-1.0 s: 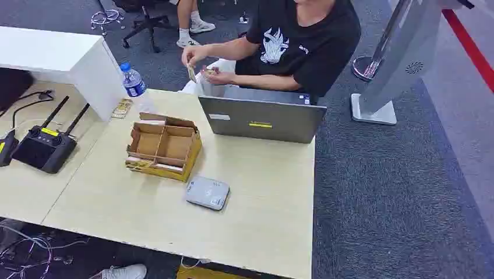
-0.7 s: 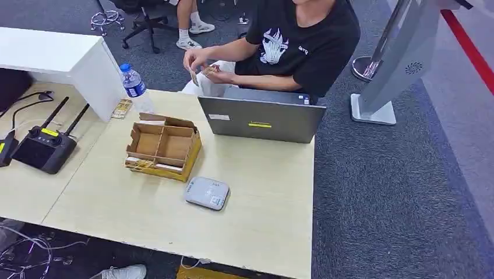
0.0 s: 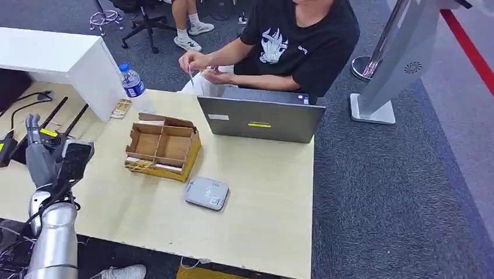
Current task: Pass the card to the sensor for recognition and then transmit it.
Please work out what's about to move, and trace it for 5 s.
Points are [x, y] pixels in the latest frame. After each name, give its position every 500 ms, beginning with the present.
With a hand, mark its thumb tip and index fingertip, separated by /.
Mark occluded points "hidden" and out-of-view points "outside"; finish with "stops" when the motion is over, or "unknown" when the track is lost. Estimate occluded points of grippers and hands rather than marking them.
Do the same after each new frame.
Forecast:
pinkish printed card: [191, 76] [144, 94] [168, 103] [186, 121] [203, 159] [210, 185] [216, 196] [198, 152] [172, 104] [183, 81] [191, 96]
robot hand: [65, 139]/[36, 116] [134, 129]/[106, 73] [168, 113]/[168, 85] [181, 126]/[187, 113] [197, 161]/[204, 149] [204, 186]/[210, 175] [211, 197]/[217, 186] [191, 155]/[198, 141] [164, 111]/[168, 94] [164, 116]/[163, 90] [160, 156]/[161, 121]
human hand on the left: [191, 68]/[187, 72] [154, 89]/[147, 87] [181, 96]/[174, 93] [183, 84]/[178, 85] [182, 71]/[179, 75] [187, 83]/[183, 86] [190, 83]/[186, 86] [186, 84]/[178, 88] [166, 82]/[157, 83] [178, 71]/[174, 75] [193, 83]/[188, 89]
human hand on the right: [208, 69]/[202, 73] [212, 74]/[207, 77] [215, 76]/[209, 79] [213, 73]/[207, 78] [208, 71]/[204, 76] [208, 72]/[204, 78] [212, 74]/[208, 81] [214, 75]/[210, 85] [213, 75]/[209, 87] [216, 77]/[209, 89] [217, 78]/[211, 89]

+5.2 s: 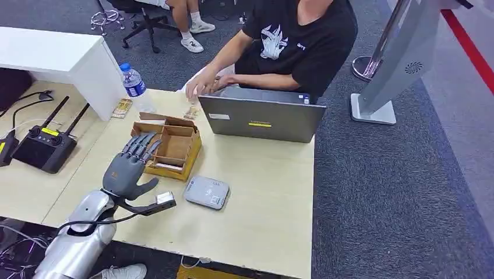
yellow printed card: hidden [140, 164] [140, 164] [140, 164] [141, 164] [138, 163] [124, 139] [113, 114] [153, 103] [189, 104] [198, 114]
robot hand: [157, 180]/[161, 141] [140, 182]/[139, 143] [132, 183]/[129, 144] [133, 185]/[128, 145] [133, 179]/[131, 156] [129, 169]/[130, 162] [116, 144]/[117, 138] [107, 116]/[108, 111] [110, 119]/[105, 99] [92, 136]/[62, 125] [54, 176]/[2, 188]
human hand on the left: [198, 95]/[191, 100] [206, 79]/[202, 86] [210, 68]/[206, 77] [211, 66]/[205, 74] [211, 66]/[205, 74] [211, 66]/[206, 74] [202, 65]/[187, 66] [162, 92]/[126, 81] [171, 96]/[150, 92] [192, 98]/[186, 101] [200, 108]/[194, 111]
human hand on the right: [218, 79]/[211, 88] [212, 73]/[208, 80] [210, 65]/[206, 75] [211, 63]/[206, 74] [212, 64]/[206, 75] [212, 64]/[206, 76] [209, 70]/[204, 78] [208, 69]/[204, 75] [209, 68]/[204, 75] [211, 71]/[205, 76] [212, 72]/[205, 78]

